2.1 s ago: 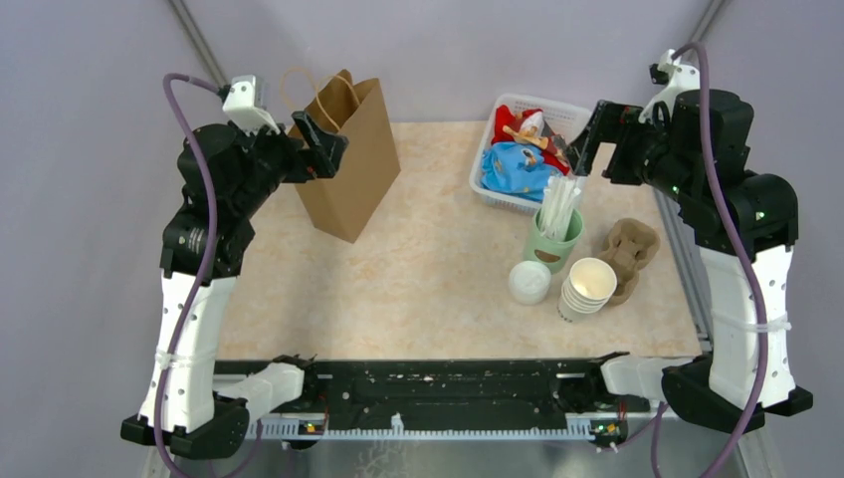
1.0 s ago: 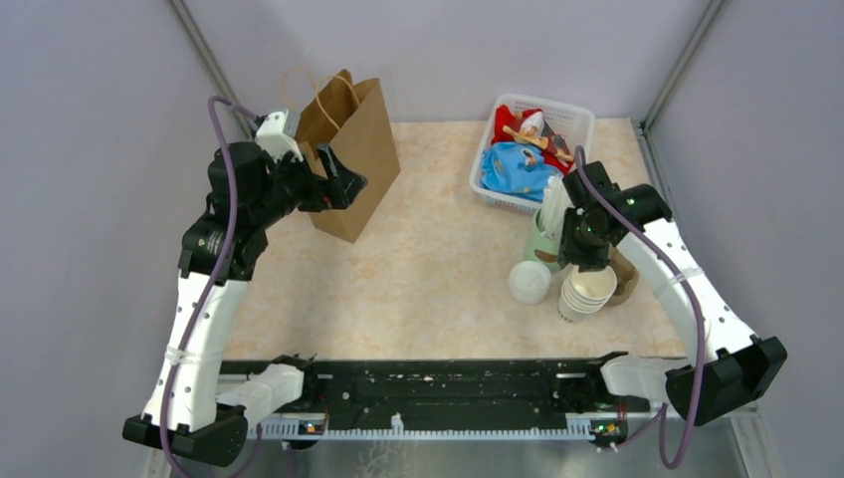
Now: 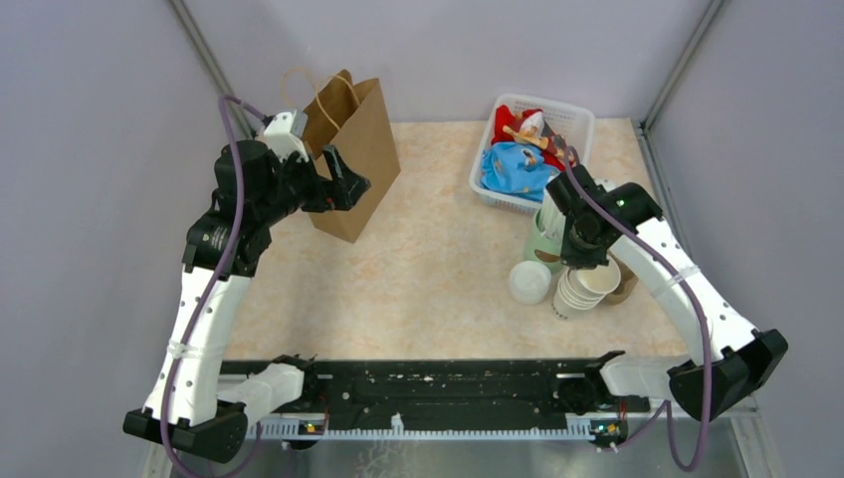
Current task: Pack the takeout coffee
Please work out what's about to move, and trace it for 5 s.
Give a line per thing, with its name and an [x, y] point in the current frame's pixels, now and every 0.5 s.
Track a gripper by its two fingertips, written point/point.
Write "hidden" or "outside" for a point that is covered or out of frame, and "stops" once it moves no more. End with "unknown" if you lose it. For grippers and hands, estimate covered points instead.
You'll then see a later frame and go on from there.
white paper cup: [592, 280] [595, 272] [571, 256] [464, 242] [451, 267] [439, 289] stops
robot's left gripper: [331, 181]/[367, 181] [332, 181]/[368, 182] [335, 182]/[370, 182] [326, 186]/[363, 184] [272, 201]/[315, 192] [273, 202]/[317, 194] [308, 203]/[347, 201] [315, 206]/[353, 204] stops
robot's right gripper: [577, 265]/[578, 265] [580, 254]/[580, 254] [590, 235]/[591, 235] [454, 235]/[454, 235] [423, 291]/[424, 290] [455, 259]/[476, 248] [514, 292]/[527, 283] [507, 284]/[512, 280] [509, 283]/[513, 281] [512, 283]/[512, 283] [512, 277]/[512, 277]

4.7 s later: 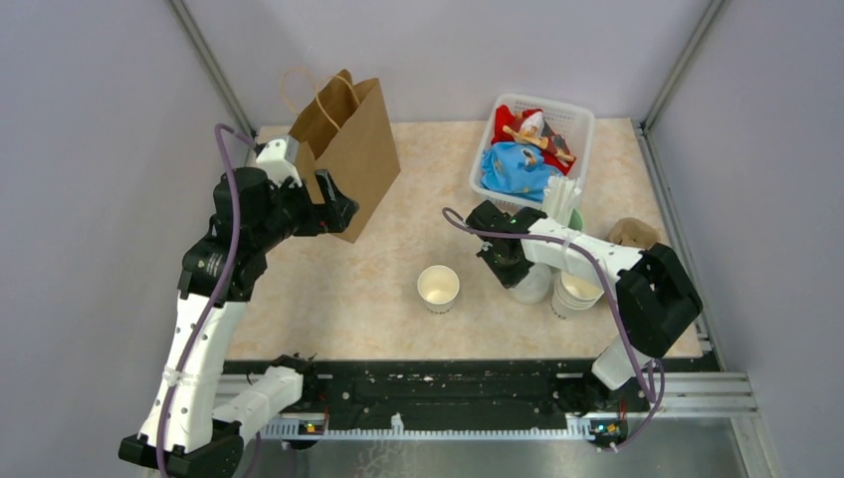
white plastic lid: [530, 280] [529, 276] [455, 219] [410, 185] [408, 191] [409, 190] [411, 188] [414, 193] [422, 210] [430, 227] [436, 262]
robot's left gripper: [318, 206]/[356, 204] [323, 208]/[360, 205] [377, 203]/[398, 193] [371, 182]/[387, 183] [389, 184]/[402, 182] [393, 186]/[403, 185] [400, 189]/[410, 189] [402, 191]/[415, 190] [400, 192]/[414, 191] [400, 208]/[420, 208] [431, 262]/[462, 272]
robot's right gripper: [514, 283]/[514, 283] [513, 271]/[513, 271] [436, 209]/[436, 209] [417, 170]/[417, 170] [416, 170]/[416, 170] [415, 169]/[415, 170] [415, 170]/[415, 170] [415, 170]/[415, 170] [415, 171]/[415, 174] [475, 167]/[487, 186] [507, 200]/[531, 206]

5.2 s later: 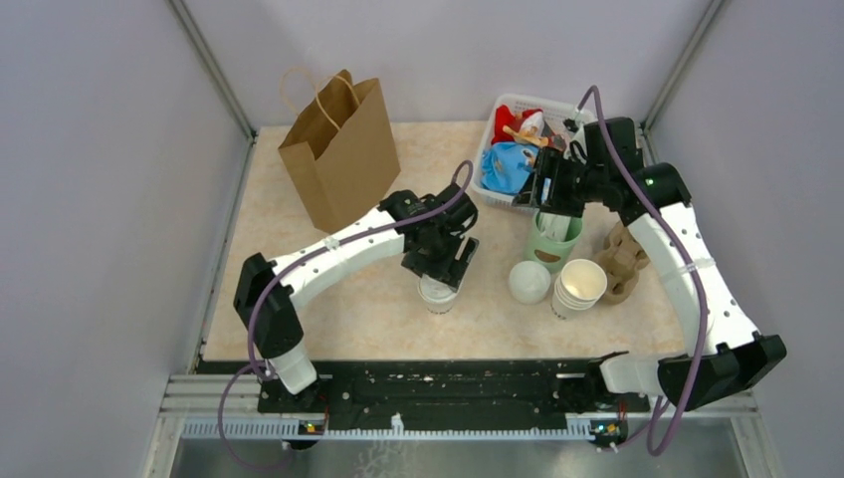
robot's left gripper: [424, 275]/[454, 288] [417, 275]/[448, 290] [419, 274]/[450, 290] [422, 274]/[452, 291] [421, 272]/[452, 289] [419, 275]/[450, 292] [419, 276]/[450, 294] [419, 277]/[451, 295] [423, 265]/[459, 282] [394, 283]/[417, 279] [412, 280]/[426, 275]
robot's right gripper: [516, 201]/[541, 207] [519, 204]/[543, 210] [517, 201]/[546, 208] [519, 201]/[548, 208] [518, 203]/[547, 210] [518, 204]/[547, 211] [518, 203]/[546, 211] [517, 207]/[545, 215] [514, 215]/[540, 221] [473, 264]/[484, 264] [462, 274]/[470, 274]

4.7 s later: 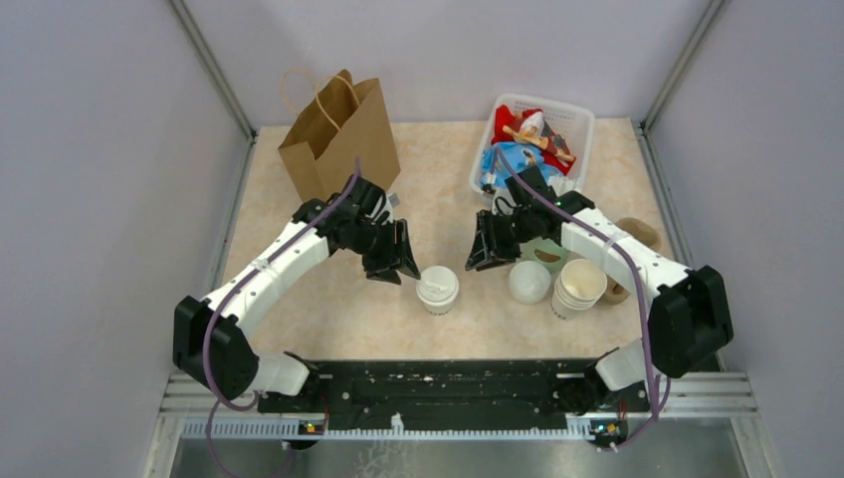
robot's left gripper: [401, 281]/[419, 277] [413, 280]/[427, 276] [416, 282]/[426, 279] [414, 288]/[427, 284] [402, 277]/[417, 274] [408, 288]/[417, 286] [409, 294]/[417, 292] [405, 294]/[415, 291] [400, 280]/[422, 277] [417, 287]/[431, 283] [433, 267]/[443, 265]
robot's right gripper: [467, 267]/[476, 268] [459, 274]/[466, 275] [457, 280]/[463, 280] [456, 280]/[462, 281] [456, 280]/[463, 281] [457, 280]/[464, 281] [456, 280]/[462, 281] [456, 277]/[464, 278] [447, 273]/[466, 275] [446, 276]/[457, 276] [450, 281]/[460, 284]

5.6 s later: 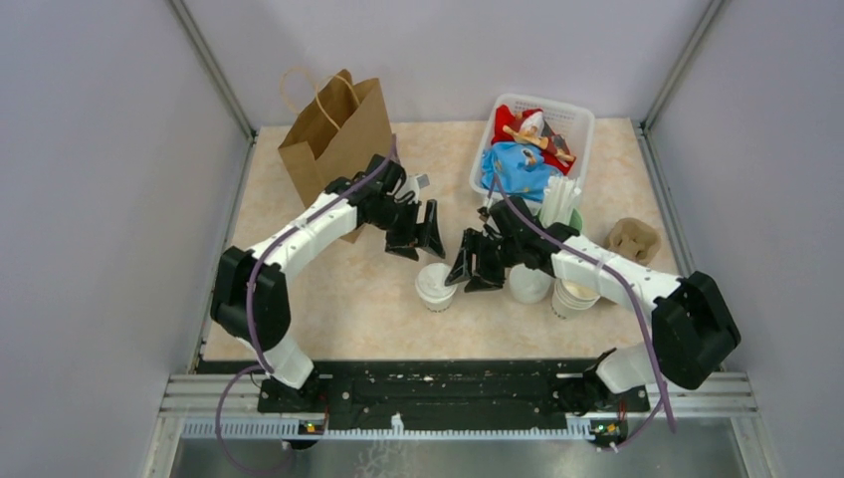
robot's left gripper: [419, 258]/[444, 256] [406, 292]/[418, 287] [411, 295]/[418, 291] [414, 294]/[420, 290] [413, 295]/[418, 293] [405, 273]/[417, 270] [404, 282]/[417, 279] [406, 287]/[420, 282] [406, 287]/[421, 282] [411, 291]/[422, 288] [403, 277]/[425, 274]
robot's right gripper: [447, 282]/[464, 288] [448, 258]/[463, 260] [445, 269]/[458, 270] [446, 273]/[457, 274] [446, 278]/[456, 281] [451, 276]/[466, 281] [466, 269]/[474, 272] [463, 274]/[470, 276] [463, 279]/[469, 280] [462, 281]/[467, 282] [459, 266]/[477, 268]

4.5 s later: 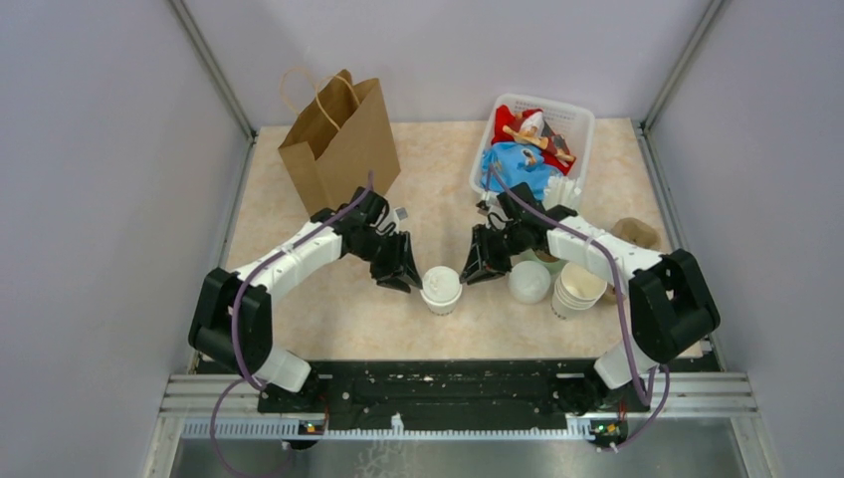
white paper cup: [442, 290] [442, 290] [442, 290] [442, 290] [442, 290] [442, 290] [450, 271] [476, 235] [488, 221] stops
white plastic lid: [442, 284] [442, 284] [442, 284] [442, 284] [442, 284] [442, 284] [451, 264] [478, 228] [490, 213] stops
robot's left gripper: [411, 291]/[422, 288] [406, 279]/[425, 275] [365, 265]/[398, 262] [349, 274]/[384, 270] [349, 275]/[384, 272] [349, 275]/[384, 272] [349, 275]/[384, 272] [351, 276]/[387, 273] [355, 276]/[390, 273] [360, 272]/[394, 270] [360, 271]/[394, 271]
robot's right gripper: [461, 281]/[467, 282] [461, 270]/[475, 272] [426, 280]/[461, 265] [432, 293]/[465, 272] [423, 292]/[457, 270] [429, 296]/[460, 275] [431, 287]/[459, 270] [474, 219]/[504, 211] [470, 205]/[508, 194] [520, 236]/[551, 230] [557, 271]/[572, 273]

